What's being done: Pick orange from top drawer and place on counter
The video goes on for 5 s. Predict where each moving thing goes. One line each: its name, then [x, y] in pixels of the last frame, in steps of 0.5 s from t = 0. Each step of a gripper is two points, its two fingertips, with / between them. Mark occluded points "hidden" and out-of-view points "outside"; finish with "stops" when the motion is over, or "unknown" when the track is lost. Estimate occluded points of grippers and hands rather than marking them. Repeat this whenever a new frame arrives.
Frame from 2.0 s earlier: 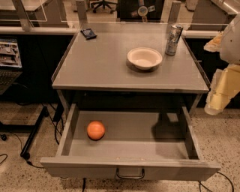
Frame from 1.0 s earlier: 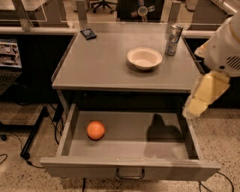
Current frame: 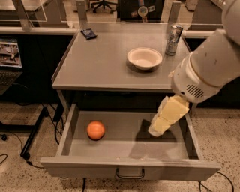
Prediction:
robot gripper: [153, 133]/[170, 76] [135, 143]/[155, 92] [119, 148]/[137, 99] [117, 147]/[136, 102] [115, 148]/[134, 111] [110, 143]/[129, 113] [102, 138]/[121, 109] [101, 137]/[120, 111] [96, 134]/[114, 114] [90, 135]/[109, 116] [84, 137]/[104, 117]

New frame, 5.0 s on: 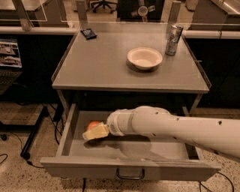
orange: [96, 130] [96, 130] [96, 130] [96, 130] [96, 130] [95, 130] [92, 132] [91, 132] [90, 132] [89, 132] [86, 124]
robot gripper: [84, 137]/[104, 117] [85, 141]/[104, 119] [83, 142]/[103, 122] [80, 143]/[101, 122] [78, 144]/[100, 122] [77, 143]/[96, 123] [83, 138]/[91, 127] [83, 138]/[90, 128] [82, 138]/[89, 128] [80, 138]/[88, 128] [78, 130]/[86, 118]

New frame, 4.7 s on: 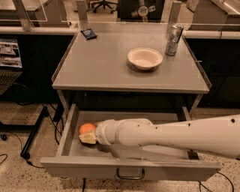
orange: [88, 132] [85, 120] [87, 112] [92, 106] [97, 100] [96, 84] [92, 66] [88, 54] [84, 49] [90, 51] [94, 51]
robot gripper: [80, 138]/[87, 128] [77, 126]/[85, 113] [79, 118]/[88, 105] [83, 113]/[94, 99] [88, 107]/[99, 93] [86, 91]/[98, 77] [83, 72]/[94, 59] [79, 60]/[89, 47] [75, 55]/[85, 42] [81, 56]/[90, 45] [85, 56]/[94, 45]

